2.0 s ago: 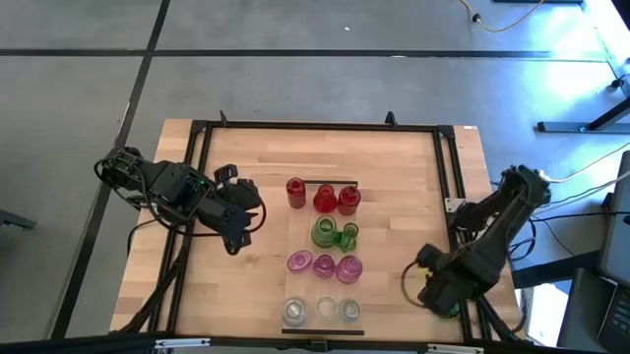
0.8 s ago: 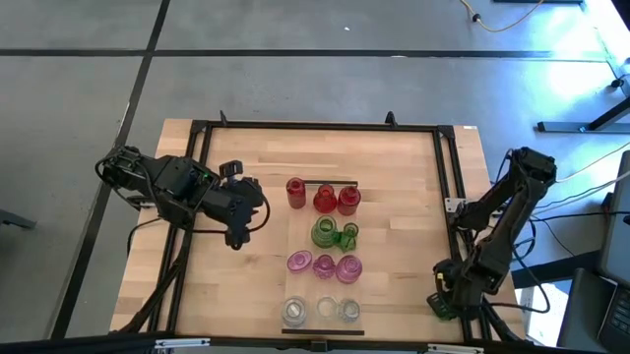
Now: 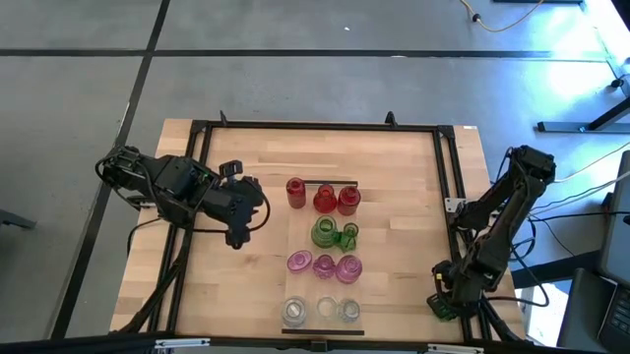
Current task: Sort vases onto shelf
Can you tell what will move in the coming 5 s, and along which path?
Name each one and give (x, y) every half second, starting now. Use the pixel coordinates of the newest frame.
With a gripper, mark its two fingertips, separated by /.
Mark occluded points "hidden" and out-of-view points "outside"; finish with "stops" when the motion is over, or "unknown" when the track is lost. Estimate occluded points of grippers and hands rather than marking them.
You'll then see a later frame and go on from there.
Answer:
textured green vase: (446, 308) (441, 309) (435, 310) (411, 293) hidden (412, 236) (392, 215) (365, 204) (346, 205) stops
robot's left gripper: (256, 200)/(257, 211) (256, 200)/(258, 211) (256, 200)/(258, 211) (256, 200)/(258, 211) (247, 190)/(249, 201) (246, 187)/(248, 198) (266, 196)/(266, 208) (298, 205)/(296, 220) (317, 166)/(321, 198) (319, 149)/(326, 179) (313, 141)/(325, 170)
robot's right gripper: (449, 314)/(459, 309) (449, 312)/(458, 307) (441, 313)/(443, 312) (415, 295)/(417, 294) (403, 259)/(406, 257) (420, 238)/(423, 236) (404, 219)/(406, 216) (381, 202)/(383, 200) (359, 209)/(360, 206) stops

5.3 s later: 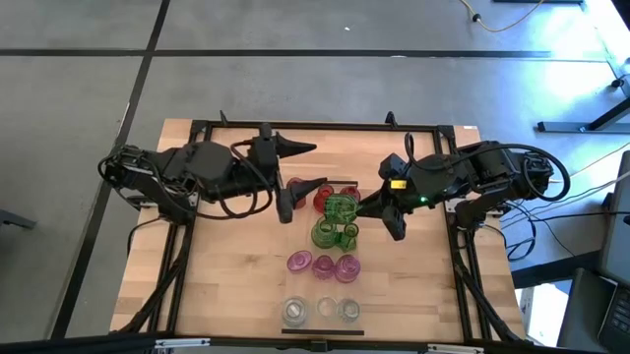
textured green vase: (343, 208) (343, 209) (340, 211) (339, 209) (337, 207) (329, 232) (427, 226) (426, 210) hidden hidden hidden
robot's left gripper: (316, 147)/(326, 178) (319, 153)/(327, 182) (329, 170)/(334, 201) (343, 199)/(345, 230) (321, 191)/(327, 219) (311, 200)/(316, 228) (307, 201)/(312, 228) (302, 184)/(309, 212) (296, 182)/(304, 210) (260, 144)/(271, 170) (244, 131)/(255, 158)
robot's right gripper: (359, 210)/(360, 207) (359, 211)/(360, 207) (359, 213)/(360, 210) (355, 208)/(356, 205) (353, 211)/(353, 208) (324, 225)/(324, 222) (323, 214)/(323, 214) (352, 193)/(352, 192) (384, 177)/(384, 176) (398, 164)/(398, 164) (422, 177)/(423, 177)

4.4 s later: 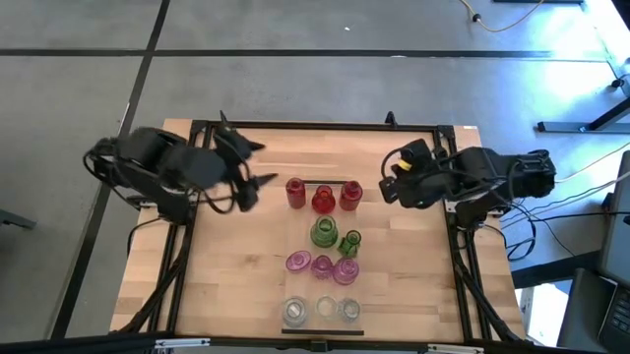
robot's left gripper: (268, 151)/(280, 177) (245, 132)/(256, 159) (242, 124)/(254, 150) (245, 127)/(255, 153) (246, 129)/(255, 155) (246, 129)/(255, 155) (246, 129)/(255, 155) (244, 125)/(255, 151) (251, 143)/(259, 168) (269, 172)/(279, 194) (297, 202)/(306, 218)
robot's right gripper: (392, 166)/(392, 166) (420, 174)/(421, 174) (437, 193)/(437, 193) (436, 202)/(436, 202) (432, 193)/(432, 193) (414, 180)/(414, 180) (400, 160)/(407, 162) (389, 181)/(403, 185) (395, 189)/(408, 187) (385, 241)/(390, 226) (376, 244)/(382, 227)

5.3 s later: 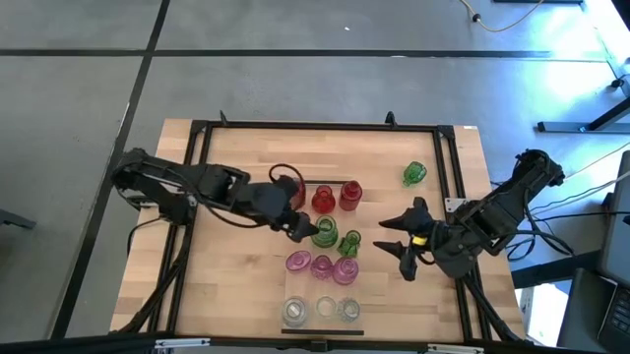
large round green vase: (324, 232) (324, 232) (324, 232) (324, 232) (324, 232) (323, 232) (317, 231) (307, 227) stops
robot's left gripper: (303, 220)/(318, 229) (307, 222)/(324, 227) (315, 221)/(329, 224) (314, 223)/(325, 225) (315, 223)/(323, 225) (319, 223)/(321, 224) (314, 224)/(315, 224) (301, 218)/(302, 219) (295, 220)/(297, 221) (290, 219)/(294, 221) (290, 219)/(294, 222)

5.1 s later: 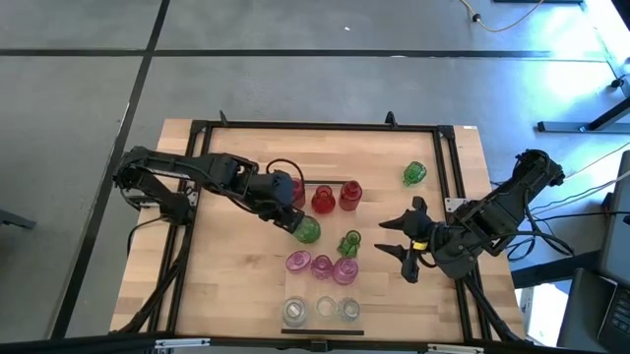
small square green vase: (349, 244) (349, 244) (349, 244) (349, 244) (349, 244) (349, 244) (348, 243) (339, 240) (331, 237) (330, 236) (327, 232)
robot's left gripper: (289, 220)/(293, 222) (288, 216)/(292, 218) (288, 216)/(293, 218) (293, 216)/(297, 218) (262, 200)/(266, 203) (258, 202)/(262, 205) stops
robot's right gripper: (375, 245)/(379, 227) (375, 245)/(379, 227) (375, 245)/(379, 227) (375, 245)/(379, 227) (373, 251)/(377, 233) (358, 247)/(362, 231) (348, 250)/(351, 235) (344, 237)/(345, 233) (331, 238)/(332, 233) (328, 236)/(329, 231) (326, 232)/(328, 227)

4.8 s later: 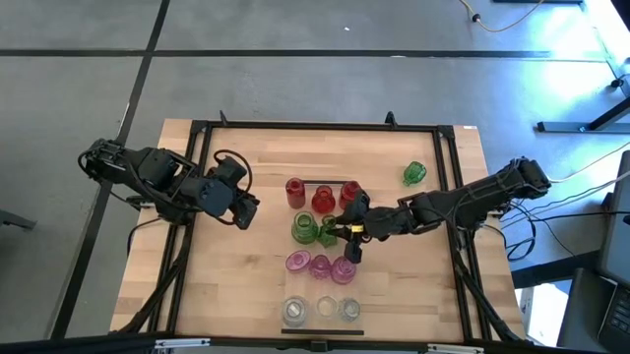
robot's left gripper: (256, 199)/(259, 202) (256, 199)/(259, 202) (256, 199)/(259, 202) (256, 199)/(259, 202) (256, 199)/(259, 202) (256, 199)/(259, 202) (256, 198)/(260, 201) (256, 197)/(259, 201) (257, 184)/(260, 189) stops
robot's right gripper: (327, 232)/(328, 226) (325, 231)/(326, 225) (325, 230)/(326, 224) (325, 230)/(326, 224) (324, 235)/(327, 221) (331, 229)/(334, 215) (342, 228)/(345, 214) (372, 225)/(378, 213) (408, 194)/(421, 195) (403, 186)/(413, 193) (401, 179)/(411, 186)

